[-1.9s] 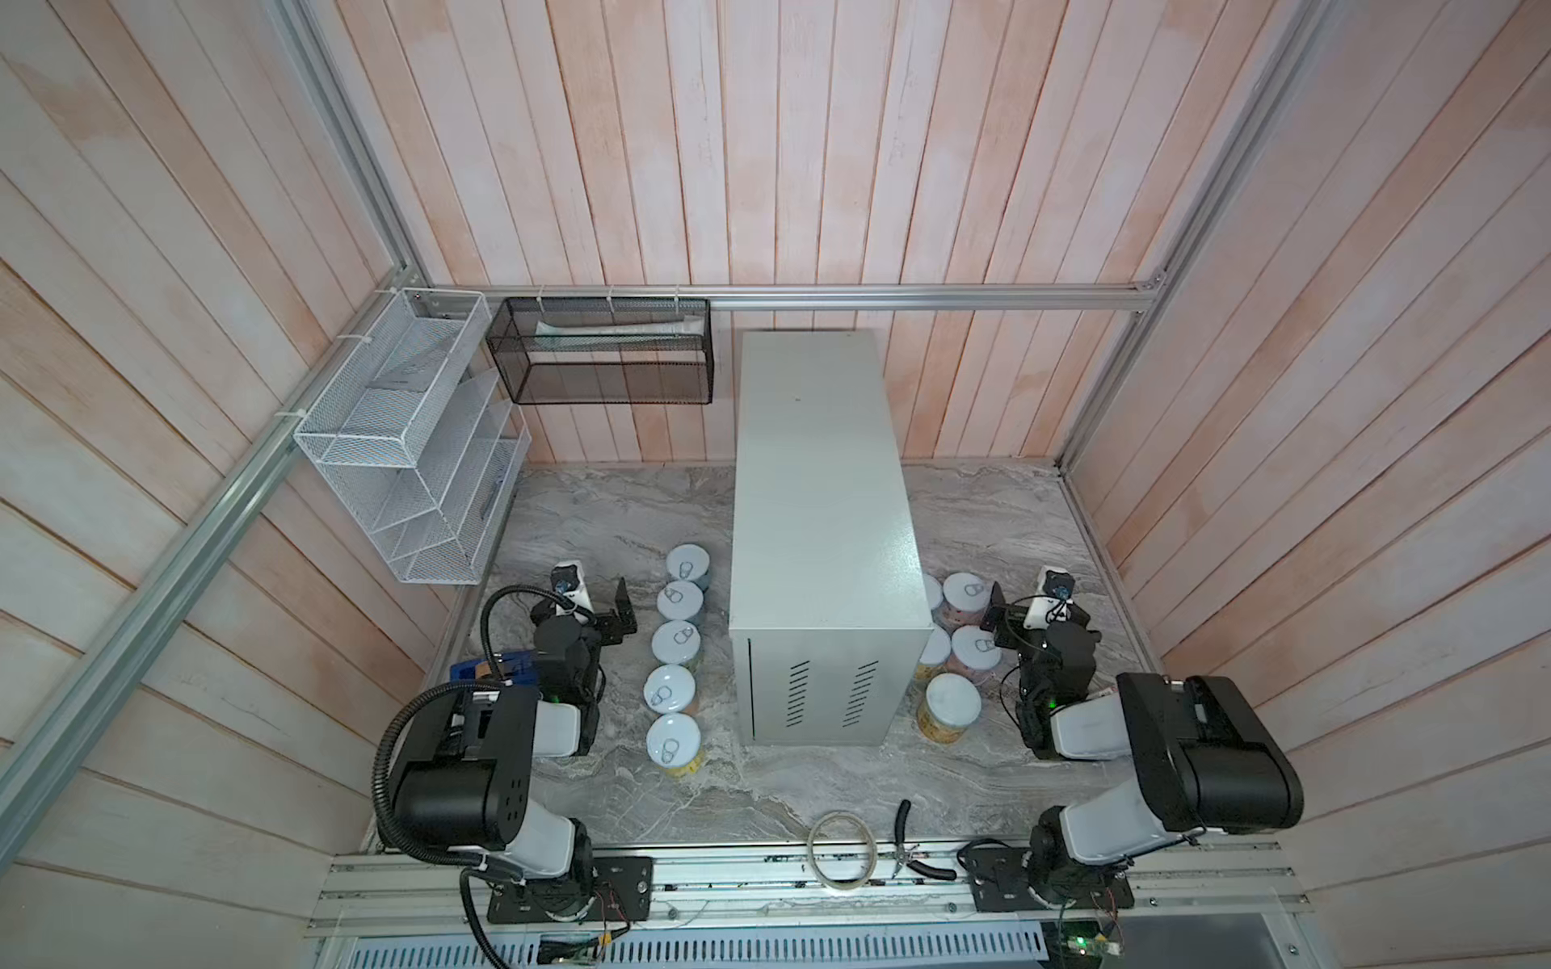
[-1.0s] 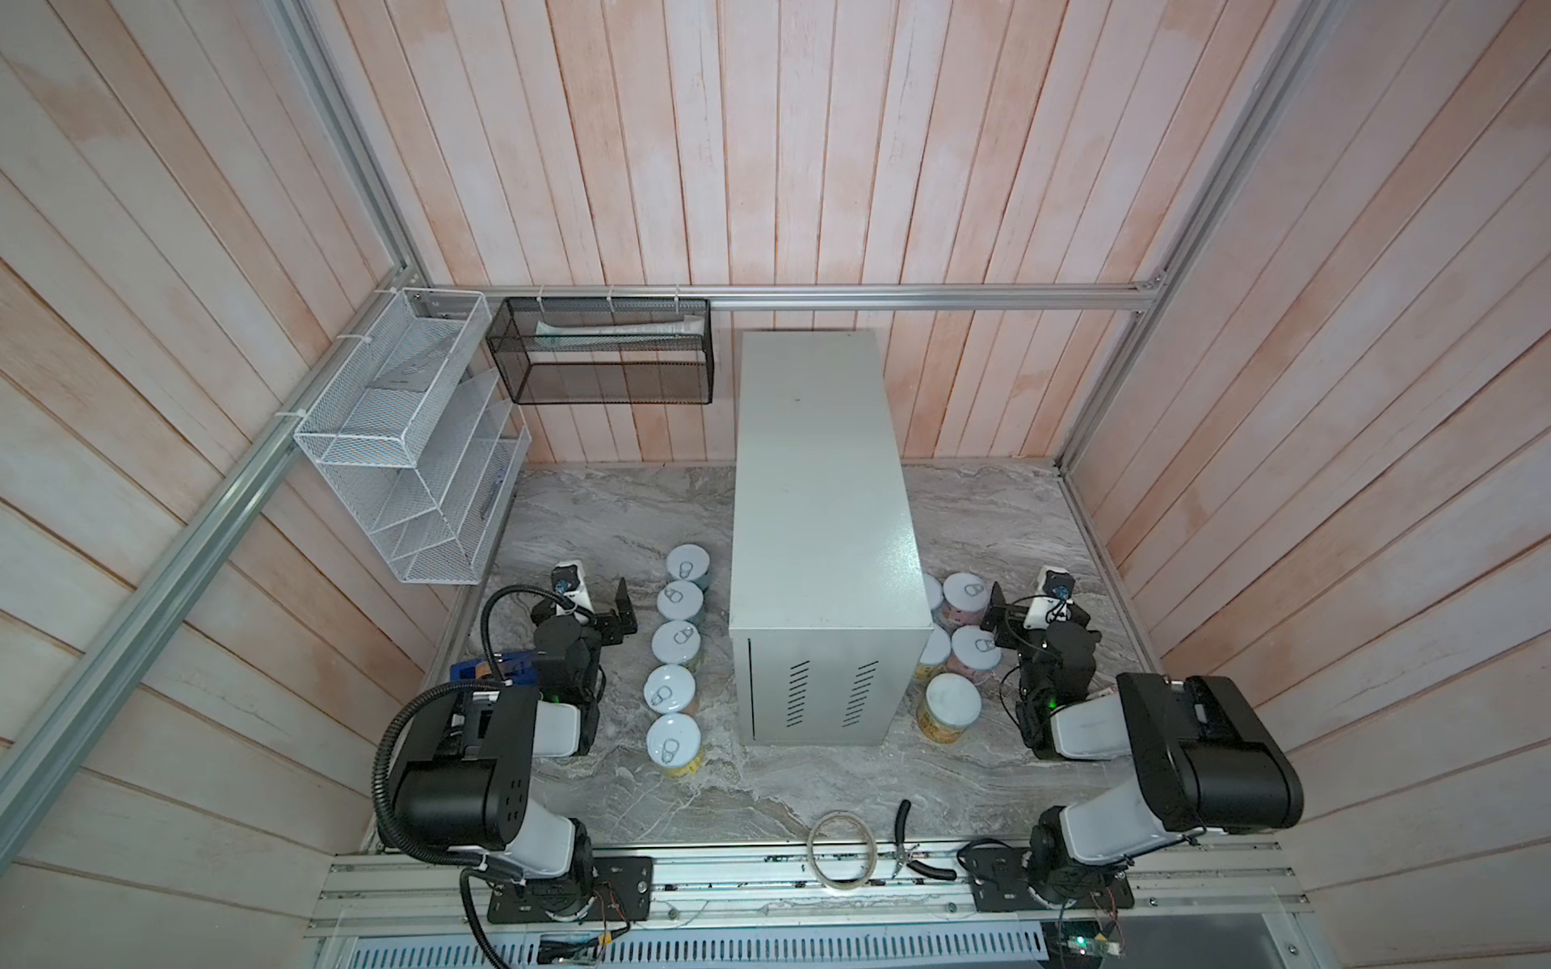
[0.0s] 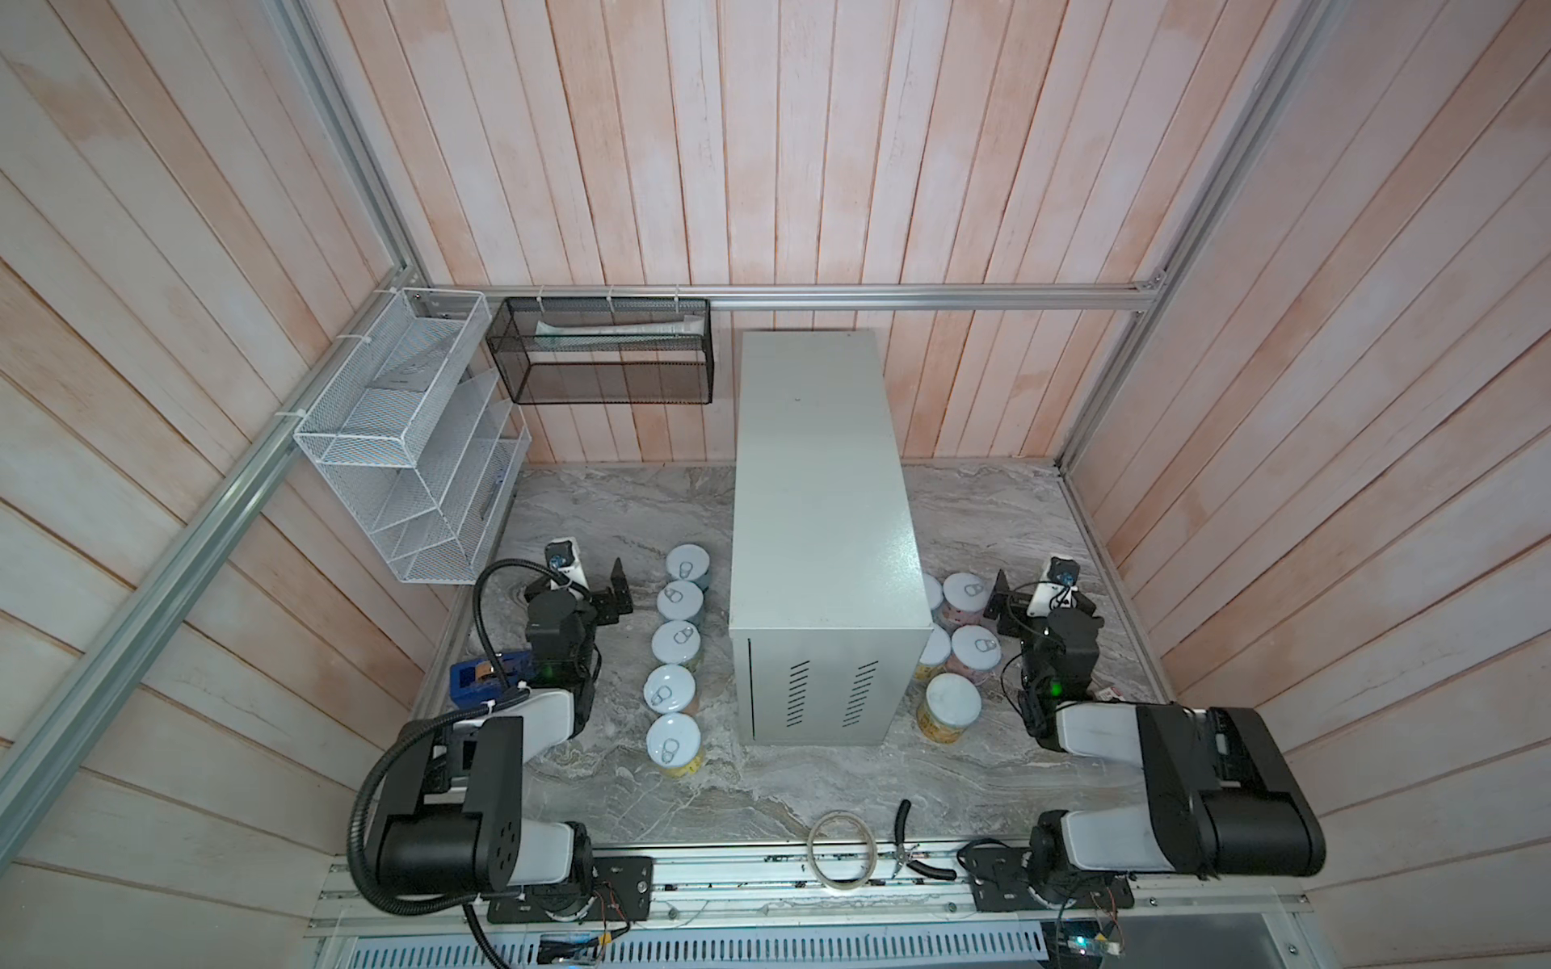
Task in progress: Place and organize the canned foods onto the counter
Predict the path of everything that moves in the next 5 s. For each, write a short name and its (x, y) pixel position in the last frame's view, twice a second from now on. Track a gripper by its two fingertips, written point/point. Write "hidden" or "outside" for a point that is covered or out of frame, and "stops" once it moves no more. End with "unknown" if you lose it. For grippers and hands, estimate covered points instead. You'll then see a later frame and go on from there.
robot's left gripper: (558, 570)/(618, 563) (566, 601)/(623, 580) (625, 678)/(682, 655) (638, 727)/(698, 705) (639, 751)/(701, 730) (648, 747)/(706, 730) (653, 748)/(699, 736) (652, 741)/(699, 731) (617, 652)/(669, 634) (634, 498)/(696, 495) (741, 439)/(799, 450)
robot's right gripper: (1000, 574)/(1062, 584) (1000, 538)/(1063, 559) (991, 555)/(1054, 575) (982, 570)/(1046, 590) (971, 574)/(1033, 591) (966, 579)/(1026, 596) (964, 585)/(1023, 601) (963, 584)/(1021, 600) (963, 583)/(1021, 599) (970, 555)/(1030, 570) (996, 482)/(1061, 497)

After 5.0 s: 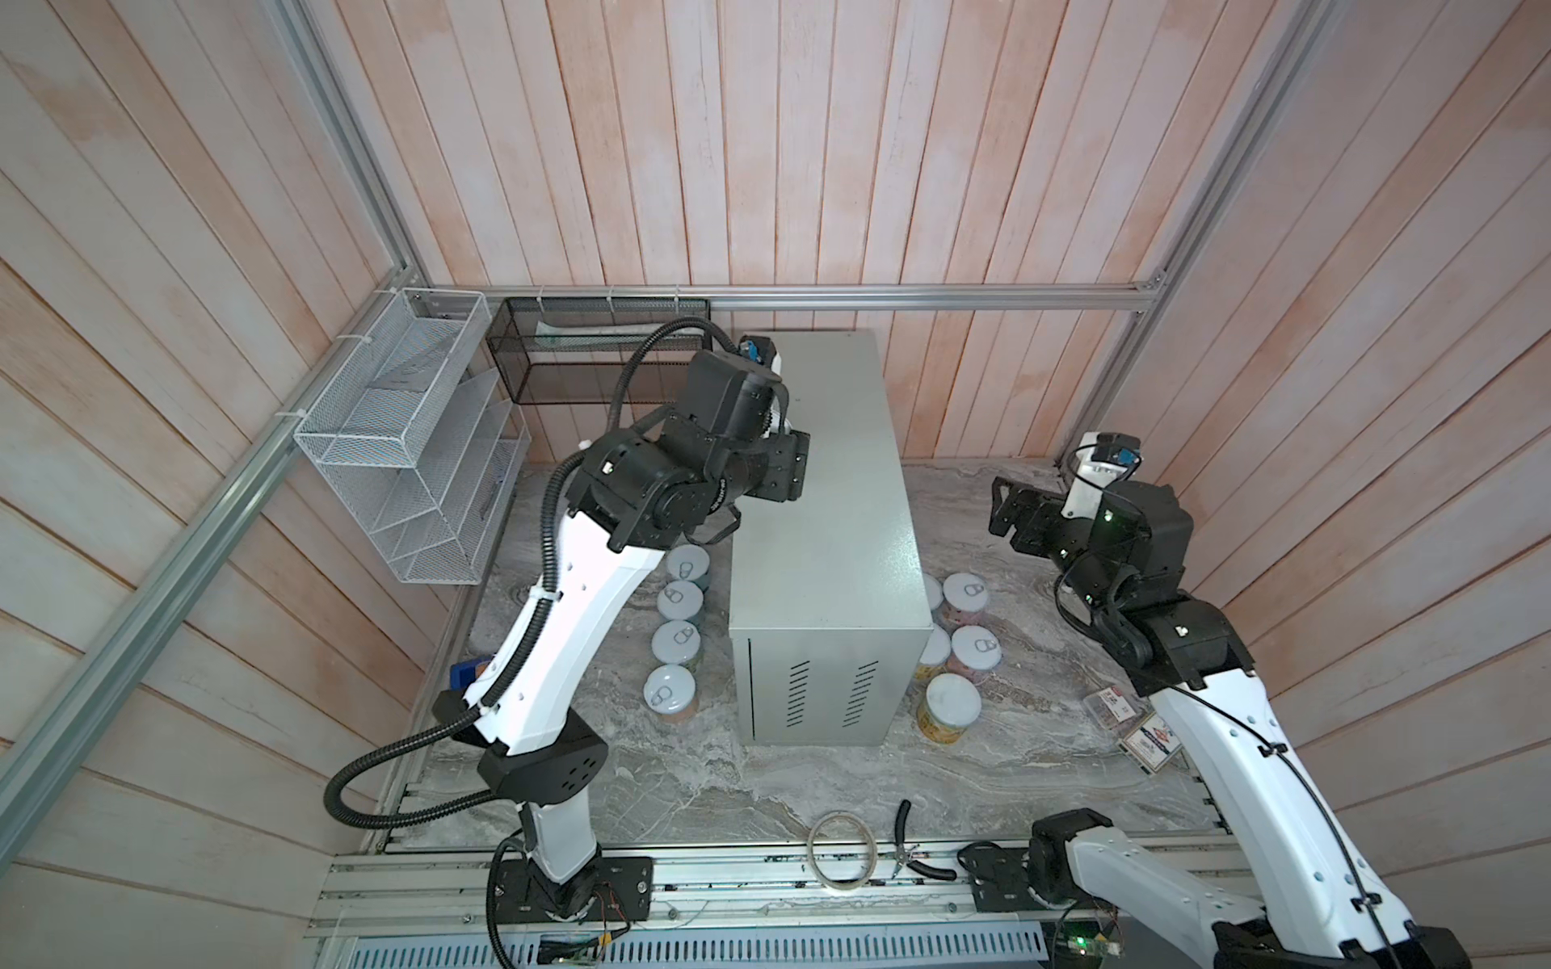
yellow pull-tab can: hidden hidden hidden (792, 463) (792, 463) (792, 463) (789, 461) (803, 429) (822, 383) (829, 356) (845, 348)
robot's left gripper: (741, 439)/(799, 450) (766, 453)/(820, 465) (770, 449)/(822, 461) (769, 426)/(840, 443) (725, 365)/(805, 380) (662, 425)/(734, 430) (661, 447)/(725, 447) (672, 444)/(730, 443) (667, 444)/(722, 442) (674, 447)/(727, 445) (679, 452)/(730, 450)
robot's right gripper: (996, 482)/(1061, 497) (958, 466)/(1023, 472) (931, 472)/(997, 475) (914, 472)/(980, 471) (873, 490)/(930, 475) (797, 501)/(853, 475) (758, 487)/(814, 461) (778, 445)/(824, 428) (791, 391)/(836, 379) (806, 358)/(849, 348) (818, 353)/(860, 344)

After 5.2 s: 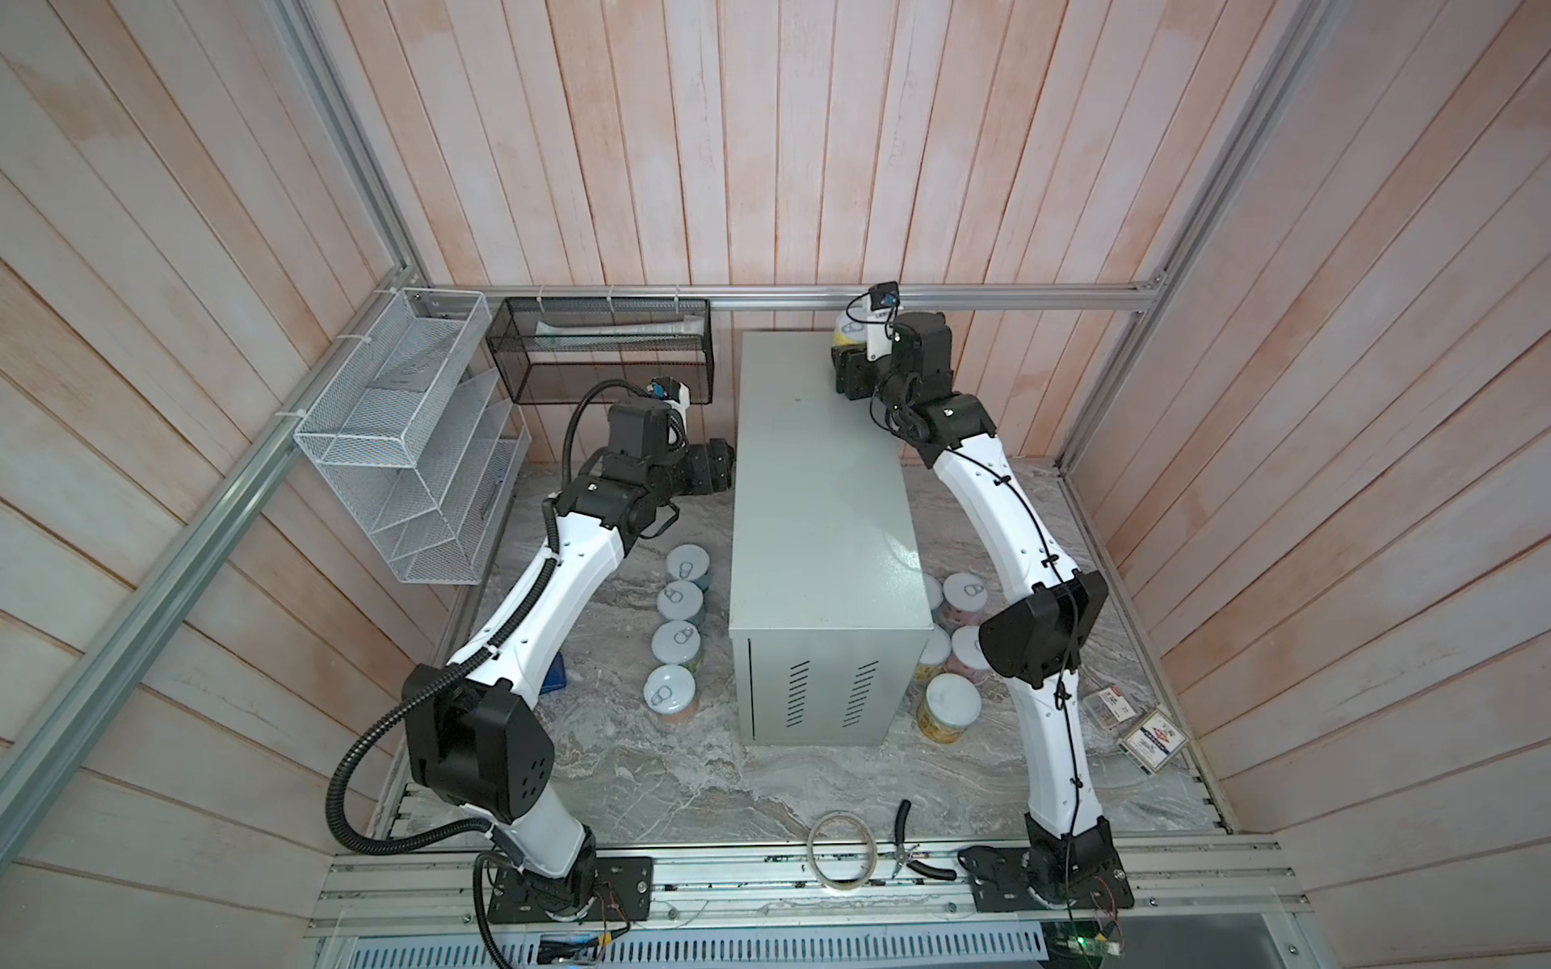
orange and green can with white lid: (948, 710) (948, 710) (948, 710) (948, 710) (948, 710) (948, 710) (948, 710) (948, 710) (948, 710) (949, 702) (964, 650)
robot's left gripper: (682, 455)/(732, 453) (682, 453)/(732, 451) (680, 454)/(735, 451) (664, 469)/(723, 465) (641, 490)/(703, 482) (653, 561)/(714, 558) (656, 576)/(715, 572) stops
robot's right gripper: (830, 349)/(872, 341) (823, 351)/(865, 342) (809, 354)/(859, 342) (831, 348)/(897, 335) (962, 489)/(1038, 489) (950, 666)/(1015, 677) (936, 699)/(1001, 713) (919, 698)/(978, 712) (919, 696)/(973, 711) (925, 700)/(970, 712) (948, 635)/(996, 647)

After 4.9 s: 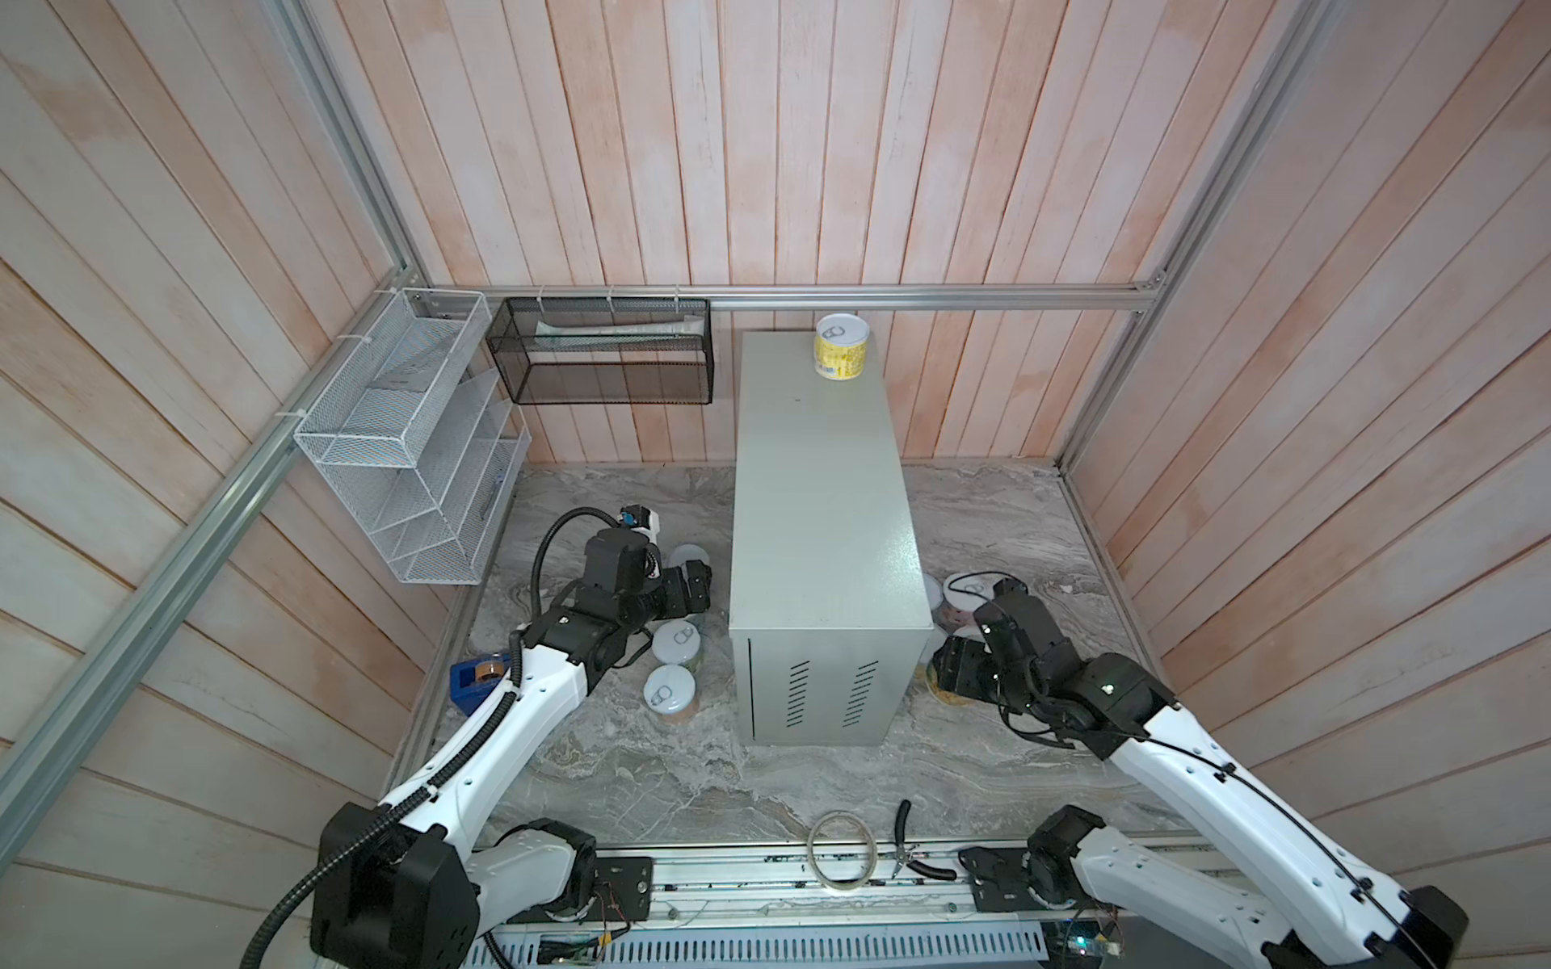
orange and green can with white lid: (955, 669) (990, 573) (962, 474) (896, 454) (867, 458) (854, 461) (856, 463) (856, 463) (853, 460) (838, 440) (812, 401)
robot's left gripper: (652, 579)/(710, 573) (652, 578)/(709, 572) (654, 566)/(710, 560) (657, 563)/(713, 558) (660, 569)/(715, 564) (663, 568)/(717, 564) (630, 556)/(689, 548) (602, 488)/(670, 482) (628, 511)/(691, 507) (640, 520)/(700, 516) (650, 522)/(708, 517)
robot's right gripper: (938, 657)/(984, 669) (968, 565)/(1021, 566) (936, 461)/(987, 450) (854, 461)/(898, 446) (829, 465)/(872, 450) (815, 447)/(870, 430) (841, 406)/(902, 389) (912, 481)/(944, 470) (862, 507)/(896, 497) (833, 470)/(864, 462) (805, 424)/(835, 417)

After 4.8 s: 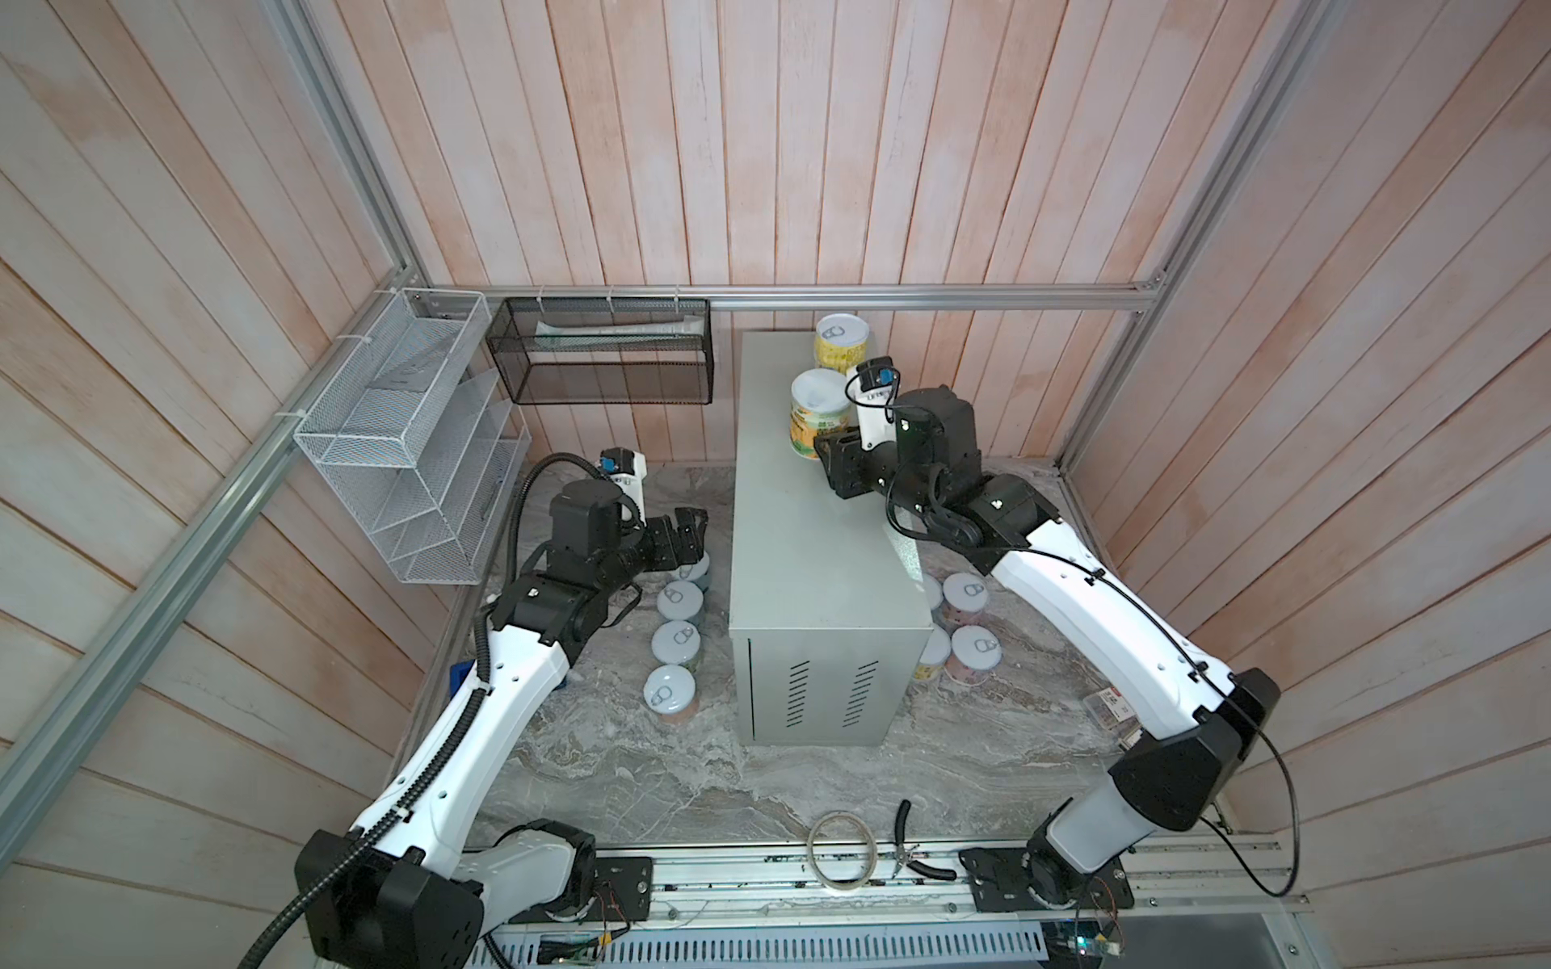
orange and green can with white lid: (822, 414) (792, 373) (785, 356) (779, 344) stops
robot's left gripper: (647, 521)/(706, 516) (652, 520)/(709, 516) (647, 520)/(704, 515) (649, 522)/(705, 516) (644, 520)/(702, 514) (640, 559)/(700, 554) (638, 623)/(701, 615) (637, 678)/(698, 664) (638, 685)/(698, 669) (649, 690)/(704, 677) (655, 702)/(708, 691)
robot's right gripper: (814, 441)/(845, 433) (786, 392)/(815, 386) (776, 365)/(805, 362) (783, 363)/(811, 363) (780, 362)/(813, 362) (907, 392)/(974, 392) (940, 551)/(1002, 561) (926, 601)/(983, 614) (916, 600)/(970, 614) stops

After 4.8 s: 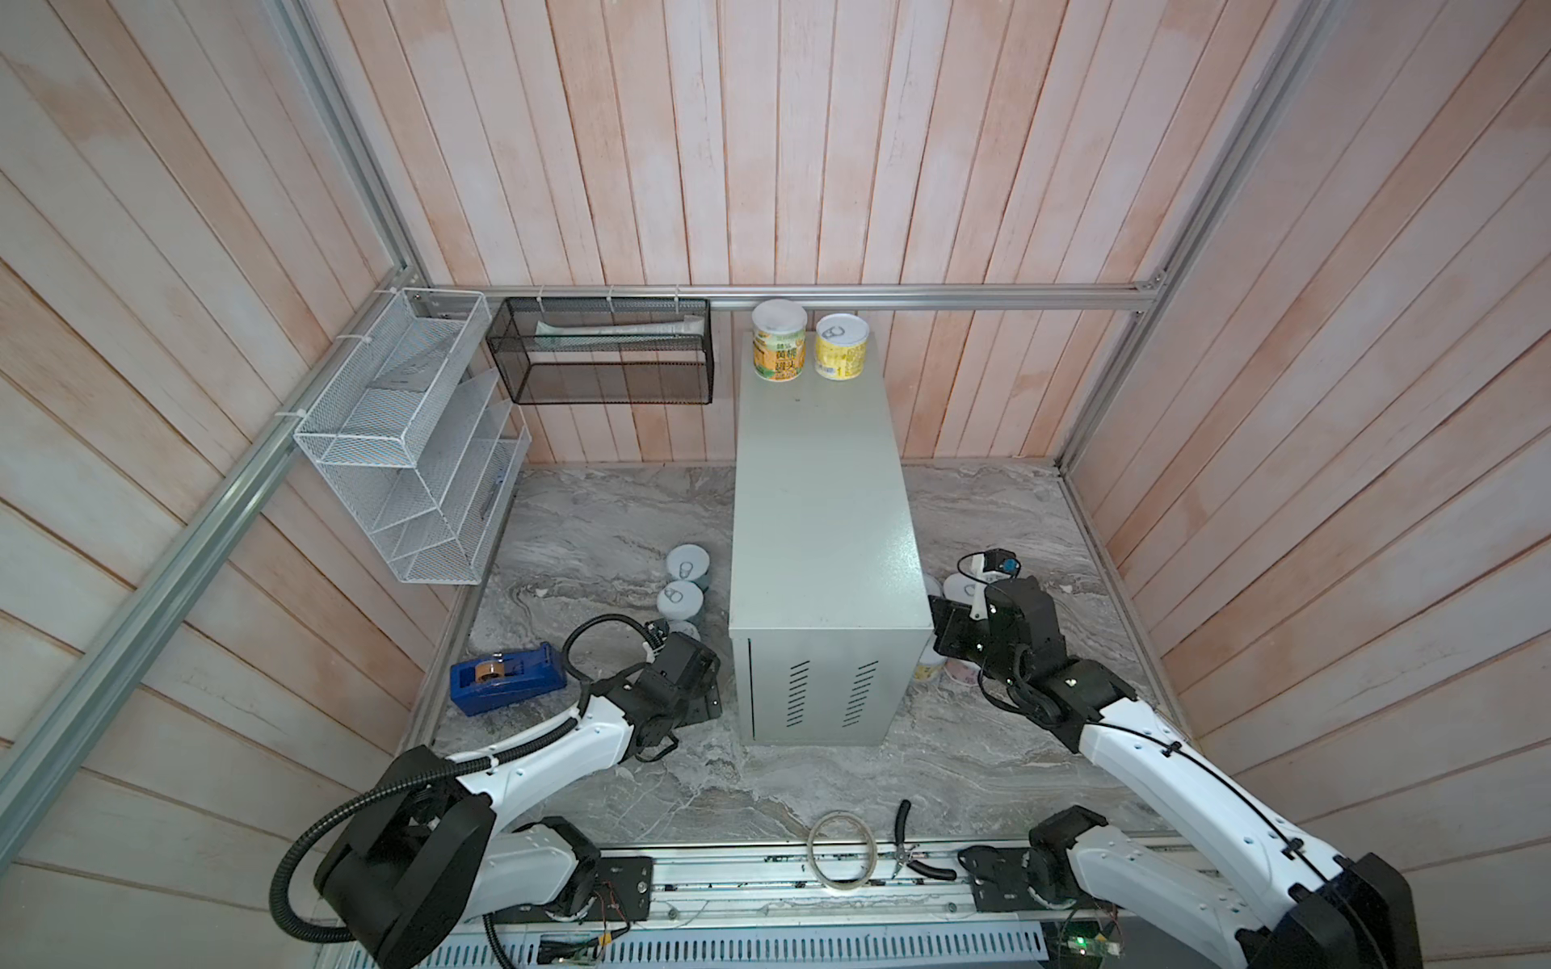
peach-coloured pull-tab can: hidden hidden hidden hidden (660, 470) (765, 471) (786, 481) stops
robot's left gripper: (654, 702)/(709, 690) (656, 703)/(705, 693) (654, 706)/(699, 697) (632, 620)/(682, 612) (640, 461)/(698, 464) (747, 470)/(801, 488) (760, 472)/(812, 493) (765, 439)/(829, 464) (722, 391)/(803, 417) (658, 430)/(737, 445) (669, 448)/(742, 460)
robot's right gripper: (910, 603)/(964, 616) (910, 605)/(962, 618) (911, 603)/(963, 616) (956, 560)/(1016, 573) (989, 517)/(1059, 526) (994, 464)/(1061, 468) (906, 476)/(965, 469) (880, 482)/(939, 471) (836, 502)/(892, 482) (772, 525)/(831, 499) (759, 496)/(819, 473)

